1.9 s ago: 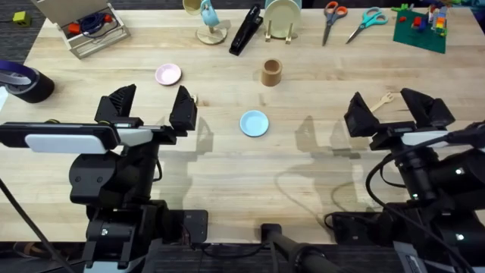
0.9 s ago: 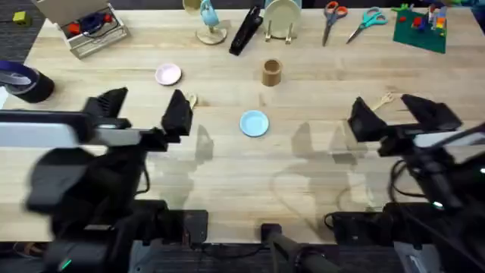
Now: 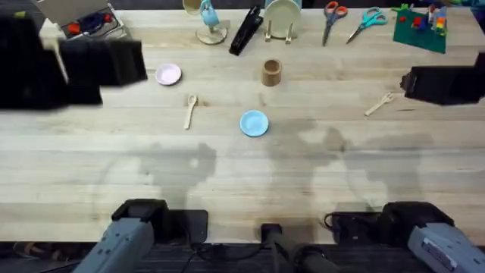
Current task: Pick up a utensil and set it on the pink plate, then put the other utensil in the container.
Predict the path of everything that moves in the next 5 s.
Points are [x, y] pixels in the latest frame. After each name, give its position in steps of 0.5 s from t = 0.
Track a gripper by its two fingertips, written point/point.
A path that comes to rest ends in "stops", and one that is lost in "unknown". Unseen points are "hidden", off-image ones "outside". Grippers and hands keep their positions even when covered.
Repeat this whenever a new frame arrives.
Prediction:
wooden spoon: [190, 111] [190, 111] [190, 111] [190, 111] [190, 111] [190, 111] [190, 111] [191, 111] [195, 112] [188, 113] [175, 94]
robot's left gripper: [54, 60]/[128, 59] [94, 64]/[153, 63] [122, 63]/[171, 62] [142, 65]/[185, 68] [160, 92]/[195, 95] [169, 102]/[201, 104] [173, 106]/[203, 108] [184, 105]/[204, 107] [199, 107]/[199, 107] [194, 114]/[195, 114] [176, 92]/[176, 92]

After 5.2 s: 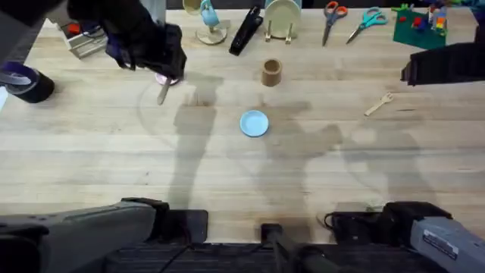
wooden spoon: [168, 82] [155, 64] [156, 60] [159, 57] [162, 66] [165, 73] [167, 76] stops
robot's left gripper: [171, 74]/[171, 74] [156, 55]/[156, 55] [152, 53]/[152, 53] [159, 48]/[159, 48] [162, 60]/[162, 60] [168, 70]/[168, 70] [168, 71]/[169, 71] [168, 69]/[169, 69] [167, 69]/[170, 69] [165, 69]/[172, 69] [146, 48]/[174, 48]

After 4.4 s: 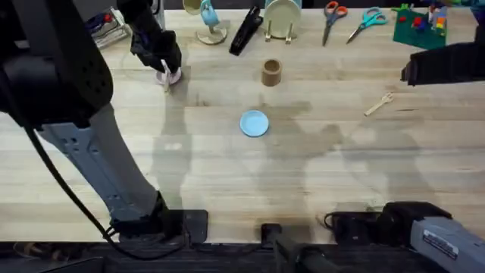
robot's left gripper: [166, 69]/[171, 69] [151, 53]/[172, 53] [138, 38]/[175, 38] [115, 23]/[164, 26] [127, 37]/[179, 42] [144, 44]/[190, 51] [173, 54]/[211, 74] [198, 65]/[227, 90] stops
robot's right gripper: [408, 73]/[466, 69] [408, 73]/[466, 69] [408, 73]/[465, 70] [408, 73]/[465, 70] [408, 73]/[465, 70] [408, 75]/[465, 71] [402, 80]/[457, 77] [405, 81]/[462, 84] [426, 72]/[479, 105] [415, 83]/[459, 119] [385, 90]/[421, 115]

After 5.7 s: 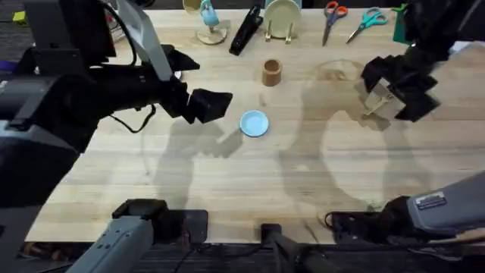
wooden fork: [380, 104] [380, 104] [379, 104] [378, 101] [374, 99] [373, 99] [382, 72] [392, 45] [389, 27] [366, 22] [344, 17]
robot's right gripper: [373, 91]/[398, 114] [365, 92]/[390, 114] [362, 88]/[385, 109] [370, 92]/[380, 102] [379, 97]/[379, 97] [375, 97]/[375, 98] [409, 53]/[409, 54] [423, 24]/[423, 24] [382, 10]/[382, 10] [363, 2]/[363, 2] [348, 4]/[348, 4]

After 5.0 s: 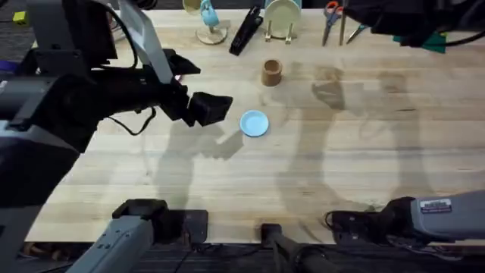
wooden fork: [344, 17] [311, 20] [289, 20] [282, 30] [274, 43] [271, 53] [270, 56] [269, 61] [266, 66] stops
robot's right gripper: [348, 4]/[348, 4] [313, 18]/[313, 18] [292, 18]/[292, 18] [282, 28]/[282, 28] [276, 39]/[276, 39] [270, 50]/[270, 50] [270, 50]/[270, 50] [269, 57]/[269, 55] [269, 60]/[268, 52] [273, 36]/[269, 17] outside

